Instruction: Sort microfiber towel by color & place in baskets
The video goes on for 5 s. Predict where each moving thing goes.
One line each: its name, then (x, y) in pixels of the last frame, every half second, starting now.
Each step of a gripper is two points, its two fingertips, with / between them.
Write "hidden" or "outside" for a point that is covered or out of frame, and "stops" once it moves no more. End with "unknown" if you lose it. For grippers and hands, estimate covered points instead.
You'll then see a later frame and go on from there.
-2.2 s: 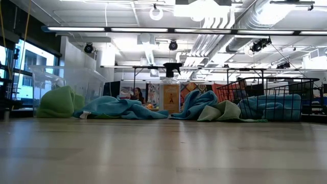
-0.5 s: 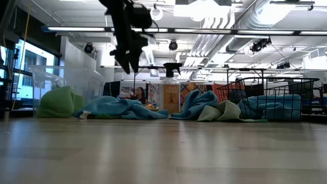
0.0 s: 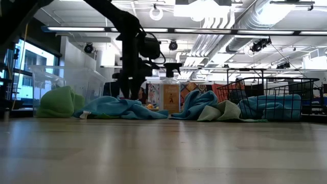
blue microfiber towel: (121, 108) (121, 109) (127, 100) (133, 92) (133, 64) (134, 36) (128, 10) (125, 5) (131, 11) (132, 11) (151, 12)
robot's left gripper: (127, 97)/(134, 98) (127, 106)/(133, 107) (131, 103)/(131, 103) (135, 67)/(135, 67) (130, 24)/(130, 24) (131, 14)/(131, 14) outside outside outside outside outside

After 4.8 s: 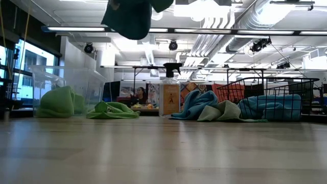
blue microfiber towel: (132, 11) (178, 13) (201, 19) (224, 26) (244, 36) (245, 64) (249, 76) (255, 84) (260, 97) (262, 101) (262, 104)
robot's right gripper: outside outside outside outside (245, 20)/(245, 20) (242, 46)/(242, 46) (248, 65)/(248, 65) (252, 70)/(252, 70) (258, 95)/(258, 95) (259, 108)/(259, 108) (255, 108)/(261, 108)

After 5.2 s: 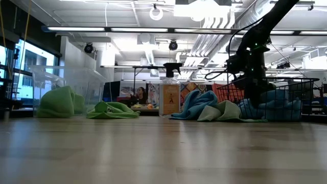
robot's right gripper: (255, 108)/(262, 108) (246, 90)/(254, 92) (228, 60)/(235, 63) (200, 29)/(205, 39) outside outside outside outside outside outside outside

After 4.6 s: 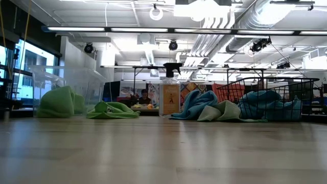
blue microfiber towel: hidden hidden hidden hidden hidden (250, 46) (189, 28) (177, 25) (171, 21) (160, 19) (142, 25)

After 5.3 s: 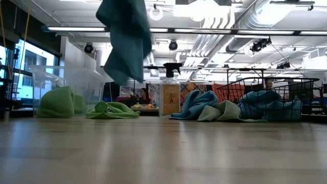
blue microfiber towel: (126, 35) (148, 16) (146, 13) (144, 9) (143, 5) (144, 5) (151, 5) (176, 8) (231, 24) (249, 39) (253, 73)
robot's left gripper: (138, 1)/(138, 1) outside outside outside outside outside outside outside outside outside outside
robot's right gripper: outside outside outside outside outside outside outside outside (231, 7)/(231, 7) (243, 23)/(243, 23) (250, 64)/(250, 64)

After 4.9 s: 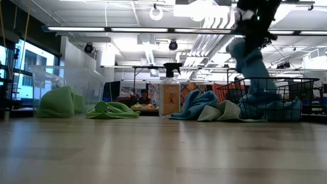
blue microfiber towel: (252, 69) (258, 89) (261, 100) stops
robot's left gripper: outside outside outside outside outside outside outside outside (142, 0)/outside outside outside
robot's right gripper: (246, 56)/(246, 56) (250, 85)/(250, 85) (249, 103)/(253, 103) (245, 94)/(257, 93) (242, 74)/(253, 75) (209, 28)/(216, 35) (194, 8)/(197, 17) outside outside/(189, 5) (188, 53)/(197, 58) (192, 87)/(201, 88)

